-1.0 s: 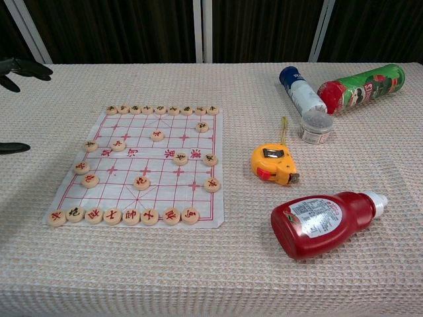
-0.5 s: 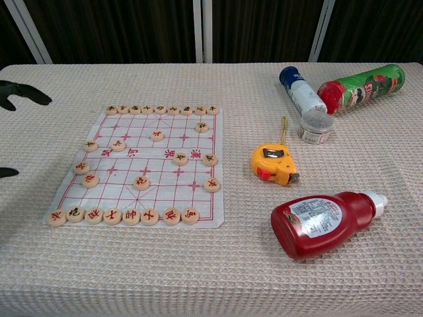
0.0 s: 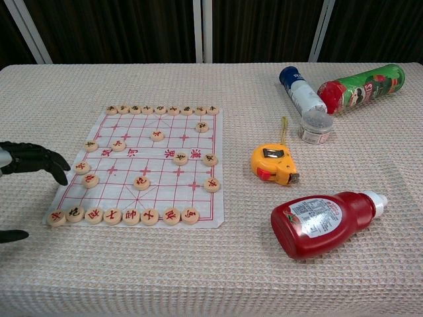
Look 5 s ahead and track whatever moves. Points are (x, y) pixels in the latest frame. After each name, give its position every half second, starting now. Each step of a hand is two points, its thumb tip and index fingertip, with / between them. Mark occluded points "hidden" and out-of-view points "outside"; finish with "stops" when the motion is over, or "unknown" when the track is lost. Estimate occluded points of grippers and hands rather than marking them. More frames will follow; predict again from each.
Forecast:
round wooden xiangqi piece with red chariot character: (57, 218) (57, 218) (57, 218) (57, 218) (56, 216) (57, 210) (64, 209) (67, 210) stops
five-fingered robot hand: (28, 234)/(65, 184) (41, 230)/(65, 197) (49, 229)/(68, 204) (48, 226)/(63, 206) (47, 223)/(59, 207) (48, 215)/(61, 200) (55, 214)/(68, 199) (58, 214)/(72, 199) (59, 215)/(74, 199) (55, 211)/(83, 184) outside

